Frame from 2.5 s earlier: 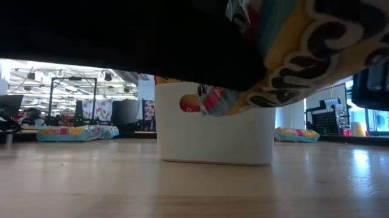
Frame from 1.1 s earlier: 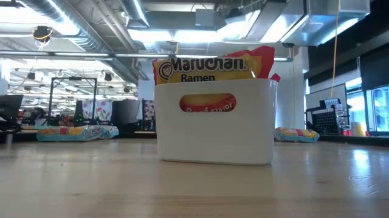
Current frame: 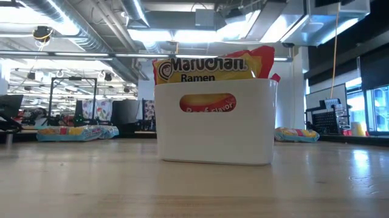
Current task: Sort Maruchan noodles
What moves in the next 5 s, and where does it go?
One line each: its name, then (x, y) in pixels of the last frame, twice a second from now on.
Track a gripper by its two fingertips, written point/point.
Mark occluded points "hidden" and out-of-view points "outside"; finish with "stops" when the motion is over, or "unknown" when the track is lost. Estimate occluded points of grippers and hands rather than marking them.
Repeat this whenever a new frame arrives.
blue and yellow ramen packet: hidden hidden (331, 15) (315, 33) (325, 18) (325, 13) (323, 13) (325, 9) (328, 5) hidden hidden
robot's left gripper: outside outside outside (264, 60)/(283, 46) (275, 40)/(296, 21) (272, 28)/(291, 9) (272, 31)/(290, 13) (273, 31)/(291, 13) (252, 5)/outside outside outside
robot's right gripper: outside outside outside/(291, 19) outside outside outside outside/(289, 8) outside outside outside outside

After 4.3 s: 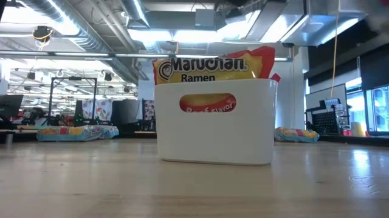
blue and yellow ramen packet: (68, 134) (68, 134) (68, 134) (68, 134) (68, 134) (68, 134) (68, 134) (68, 134) (68, 134) (68, 134) (60, 135)
robot's left gripper: (247, 1)/outside outside outside outside outside outside (174, 27)/(179, 18) (124, 40)/(126, 41) (82, 93)/(85, 96) (69, 115)/(71, 119) (58, 125)/(60, 129)
robot's right gripper: outside outside outside outside outside outside outside (337, 43)/(314, 60) (306, 60)/(292, 70) (294, 65)/(284, 74) (316, 78)/(297, 87)

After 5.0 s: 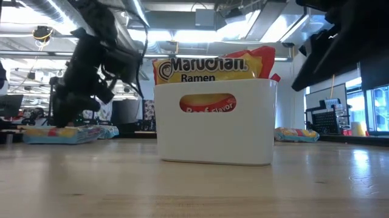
red and yellow ramen packet: (214, 97) (214, 97) (214, 97) (214, 97) (214, 97) (214, 97) (214, 97) (214, 97) (214, 97) (220, 102) (221, 105)
blue and yellow ramen packet: (60, 135) (46, 140) (48, 143) (51, 145) stops
robot's left gripper: (58, 125)/(60, 129) (36, 128)/(38, 128) (95, 90)/(97, 83) (139, 121)/(143, 123) (161, 131)/(165, 132) (176, 135)/(180, 135) (176, 130)/(180, 130) (160, 113)/(162, 111) (165, 134)/(166, 131) (174, 142)/(176, 141) (170, 147)/(172, 147)
robot's right gripper: (316, 78)/(297, 87) (335, 78)/(310, 91) (316, 84)/(299, 91) (279, 111)/(279, 107) (244, 120)/(246, 115) (235, 129)/(236, 126) (229, 120)/(233, 118) (272, 114)/(271, 117) (289, 120)/(283, 124) (260, 131)/(262, 131) (247, 129)/(252, 129)

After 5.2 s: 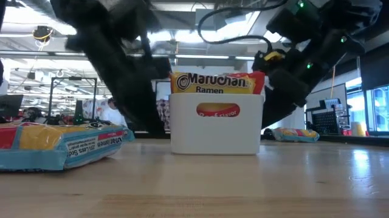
blue and yellow ramen packet: (52, 146) (54, 151) (81, 159) (155, 157) (221, 156) (232, 155) (231, 153) (227, 154) (219, 158) (216, 159) (215, 161)
robot's left gripper: (164, 138)/(166, 138) (78, 110)/(71, 106) (115, 132)/(114, 126) (137, 79)/(140, 71) (101, 136)/(94, 132) (235, 174)/(248, 173) (188, 88)/(193, 88) (177, 134)/(184, 135) (170, 118)/(179, 112) (132, 117)/(131, 114) (122, 150)/(118, 153)
robot's right gripper: (250, 127)/(253, 127) (312, 88)/(296, 102) (362, 66)/(320, 94) (369, 50)/(317, 88) (300, 142)/(279, 146) (266, 144)/(257, 145) outside/(313, 68) (300, 155)/(268, 148) (322, 122)/(296, 119) (372, 79)/(346, 130) (271, 130)/(292, 176)

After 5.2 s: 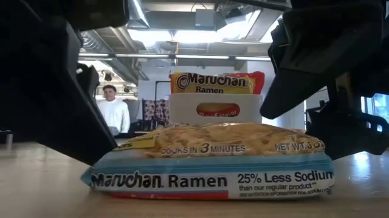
blue and yellow ramen packet: (214, 162) (227, 157) (212, 136) (217, 123) (221, 113) (277, 88) (277, 60) (274, 15) hidden hidden hidden
robot's left gripper: (121, 163)/(117, 168) (151, 163)/(150, 165) (150, 163)/(148, 166) (159, 146)/(158, 145) (114, 108)/(99, 93) (176, 10)/outside (195, 36)/outside (188, 28)/outside outside outside outside
robot's right gripper: (261, 130)/(287, 177) (221, 112)/(247, 163) (206, 66)/(219, 121) (208, 71)/(218, 119) (222, 64)/(221, 98) (307, 32)/(285, 60) outside/(276, 29) outside outside outside outside

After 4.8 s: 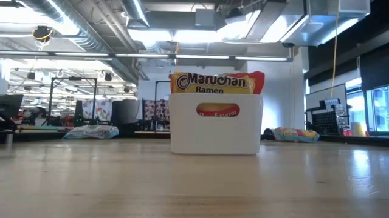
robot's left gripper: outside outside outside outside (238, 3)/outside (237, 5)/outside outside outside outside outside outside

